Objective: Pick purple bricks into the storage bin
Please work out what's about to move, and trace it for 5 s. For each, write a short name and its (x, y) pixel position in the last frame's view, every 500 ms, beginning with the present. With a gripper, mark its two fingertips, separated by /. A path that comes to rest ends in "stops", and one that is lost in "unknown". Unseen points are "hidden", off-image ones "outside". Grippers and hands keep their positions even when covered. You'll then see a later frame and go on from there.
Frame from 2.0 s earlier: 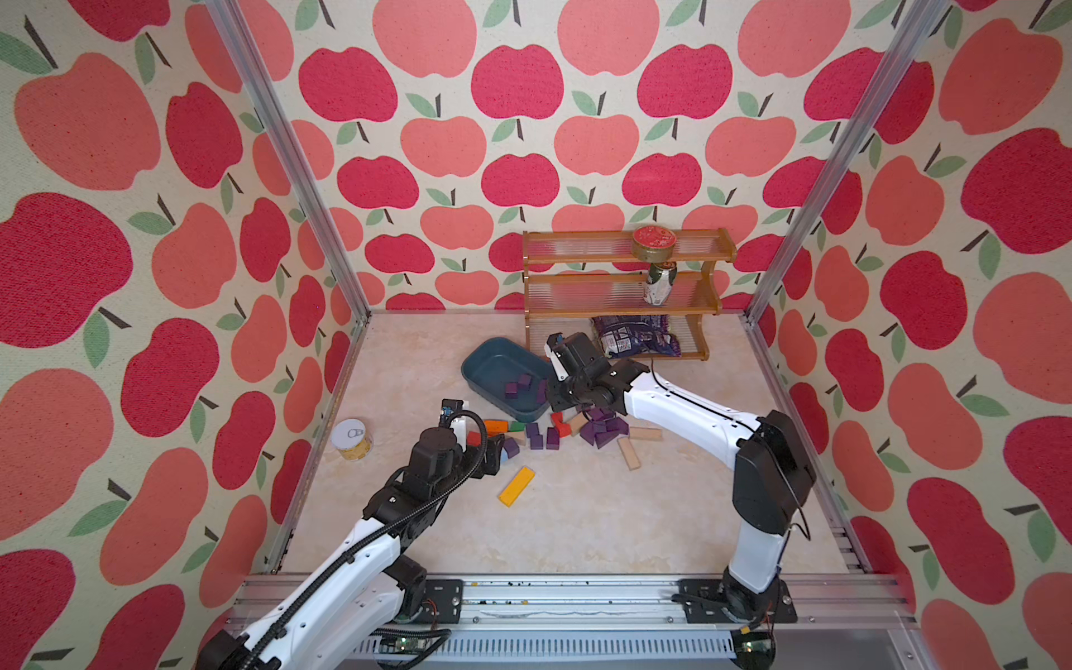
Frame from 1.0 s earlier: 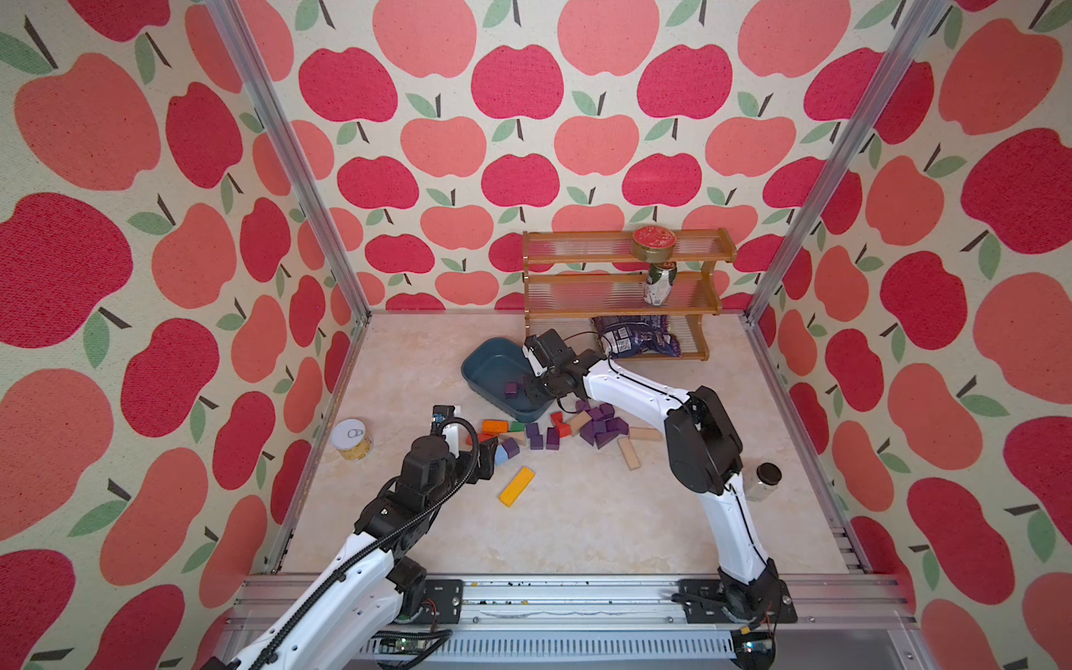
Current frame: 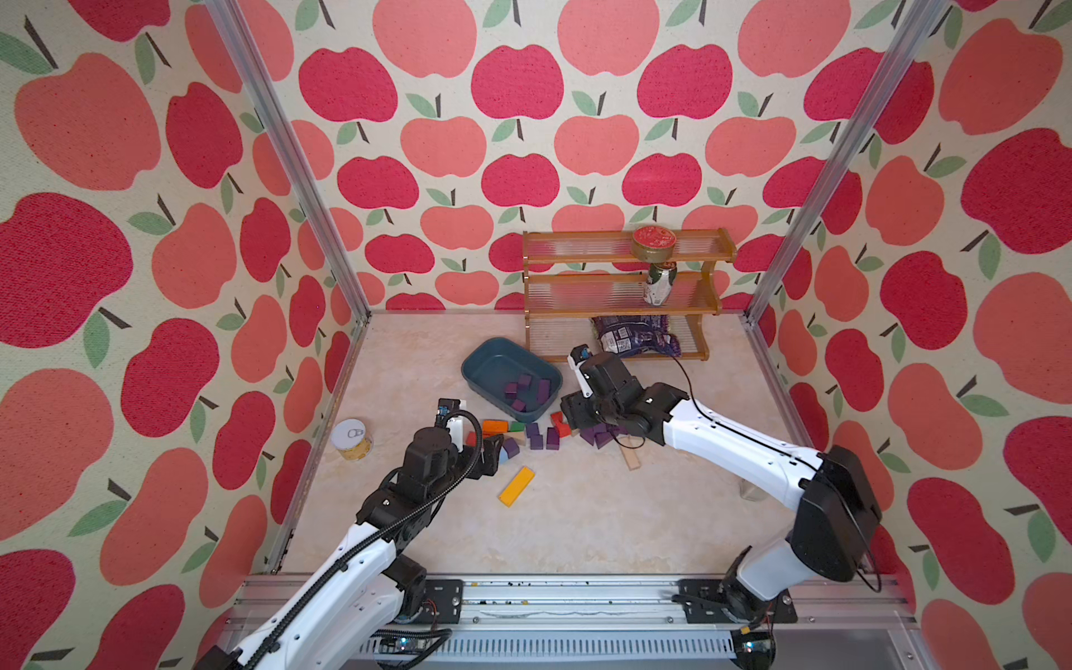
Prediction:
robot's left gripper: (459, 433)/(500, 438) (473, 432)/(513, 436) (493, 440)/(526, 450) (498, 439)/(524, 448) (504, 436)/(522, 443) (504, 437)/(520, 444) (503, 435)/(522, 444) (507, 441)/(525, 450) (507, 445)/(521, 452) (510, 444)/(520, 450) (516, 410)/(527, 415)
robot's right gripper: (562, 406)/(591, 395) (591, 429)/(622, 419) (598, 436)/(637, 424) (599, 438)/(639, 425) (607, 440)/(647, 428) stops

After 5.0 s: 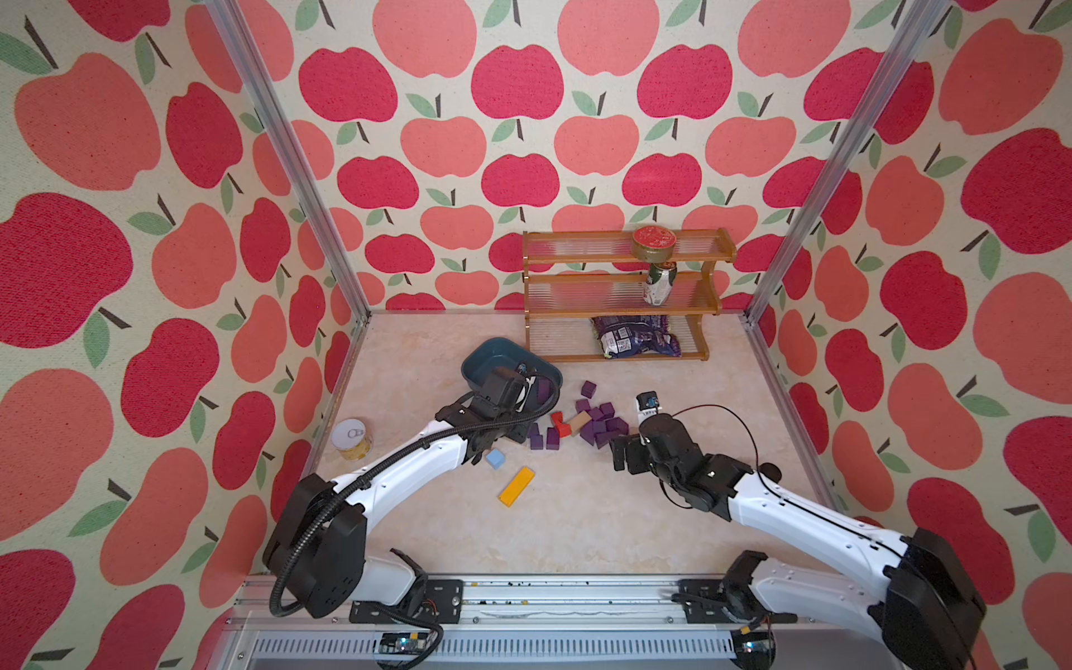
long purple brick: (553, 437) (553, 437) (553, 437) (553, 437) (553, 437) hidden hidden hidden hidden hidden (536, 400)
robot's left gripper: (516, 410)/(527, 415) (513, 368)/(524, 371) (505, 351)/(515, 353) (484, 361)/(520, 366) (487, 386)/(530, 395) (453, 426)/(497, 434) (454, 431)/(497, 441) stops
robot's right gripper: (611, 440)/(652, 432) (607, 441)/(647, 432) (599, 446)/(637, 435) (594, 446)/(632, 435) (576, 439)/(608, 431) (539, 443)/(564, 434) (541, 445)/(563, 438) (547, 445)/(564, 441) (548, 443)/(563, 439) (549, 441)/(560, 439) (543, 422)/(554, 419)

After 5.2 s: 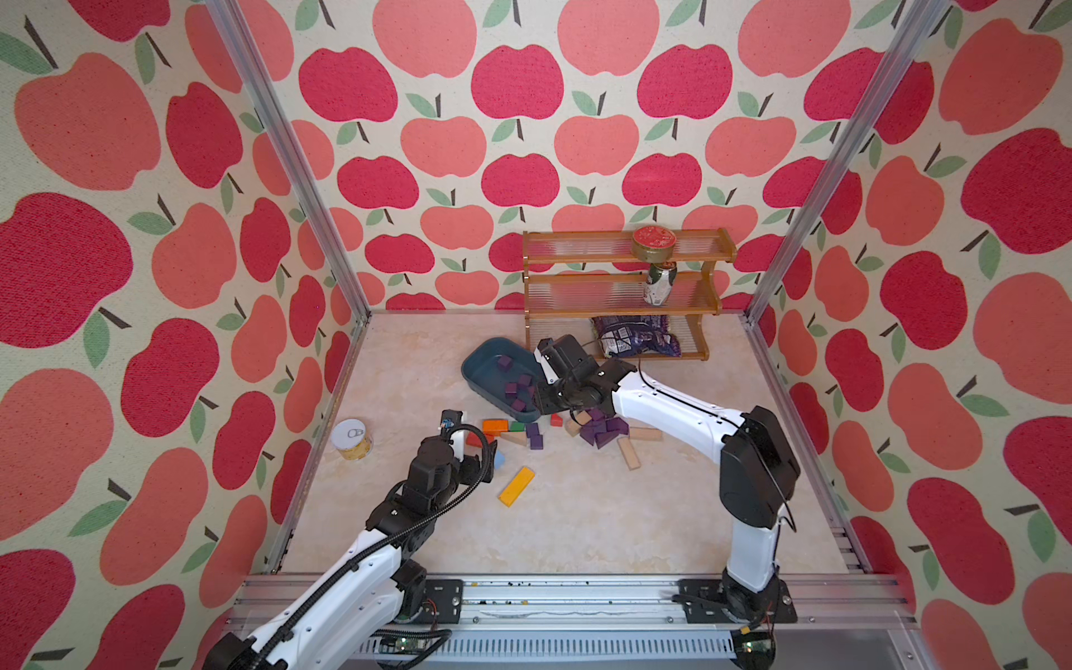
robot's right gripper: (534, 401)/(546, 398) (522, 392)/(537, 389) (528, 403)/(552, 396) (534, 438)/(554, 432) (526, 439)/(544, 435) (525, 446)/(544, 440) (529, 445)/(548, 441) (531, 441)/(548, 438) (531, 440)/(543, 438) (534, 441)/(545, 439) (522, 421)/(535, 418)

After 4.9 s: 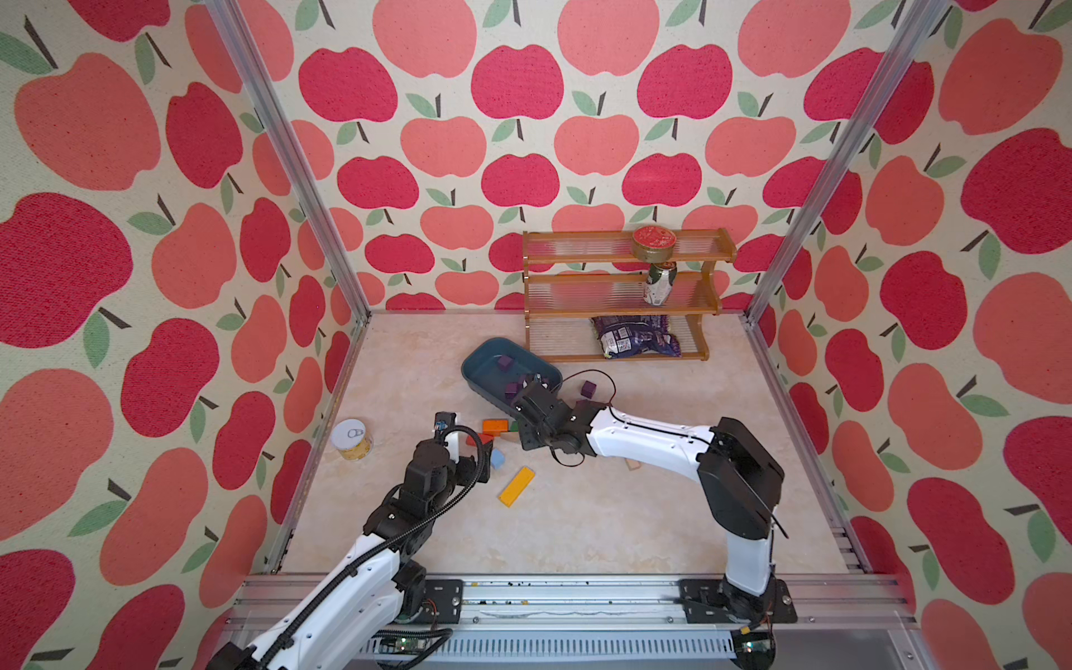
robot's right gripper: (525, 428)/(538, 425) (520, 385)/(533, 382) (523, 393)/(544, 389) (533, 388)/(561, 383) (581, 422)/(612, 417) (588, 441)/(614, 437) (589, 429)/(607, 427) (587, 422)/(604, 421) stops

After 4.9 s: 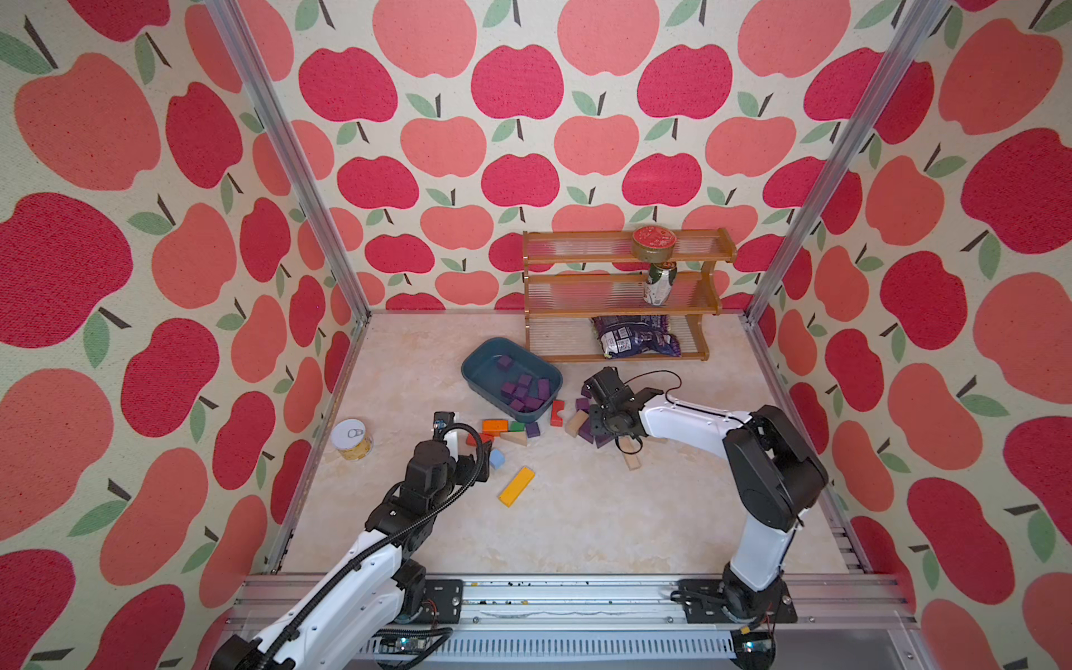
purple cube brick: (600, 425) (597, 420) (594, 415) (587, 405) (561, 382) (541, 374) (534, 376) (531, 379) hidden (541, 392) (541, 392)
robot's right gripper: (596, 422)/(614, 421) (593, 421)/(610, 421) (595, 422)/(608, 422) (587, 402)/(600, 402) (557, 373)/(569, 372) (533, 372)/(545, 371) (526, 376)/(537, 375) (527, 379)/(538, 378) (522, 389)/(547, 385) (531, 363)/(558, 358) (573, 413)/(604, 403)

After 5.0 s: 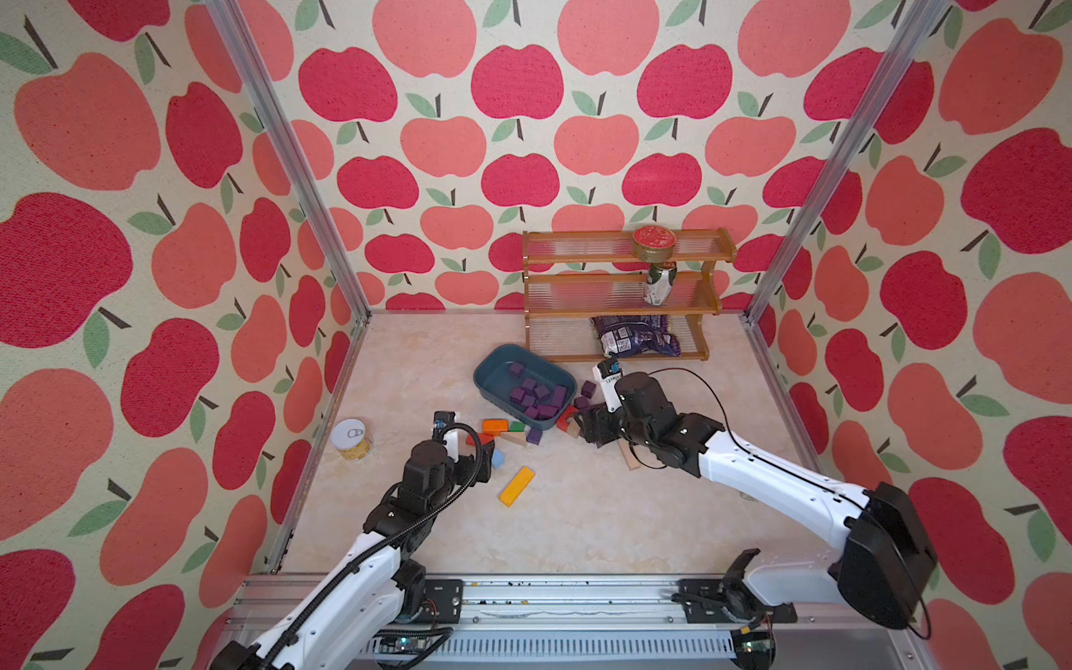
robot's left gripper: (450, 439)/(491, 444) (476, 432)/(517, 443) (495, 427)/(534, 437) (513, 430)/(550, 443) (526, 439)/(546, 448) (520, 437)/(539, 445) (514, 433)/(533, 440) (525, 428)/(545, 436) (524, 445)/(544, 452) (525, 440)/(547, 449) (527, 435)/(547, 444)
robot's right gripper: (575, 415)/(606, 405) (605, 428)/(642, 414) (628, 438)/(667, 422) (630, 442)/(670, 426) (634, 440)/(674, 426) (636, 441)/(677, 426) (639, 440)/(680, 427) (641, 442)/(683, 430) stops

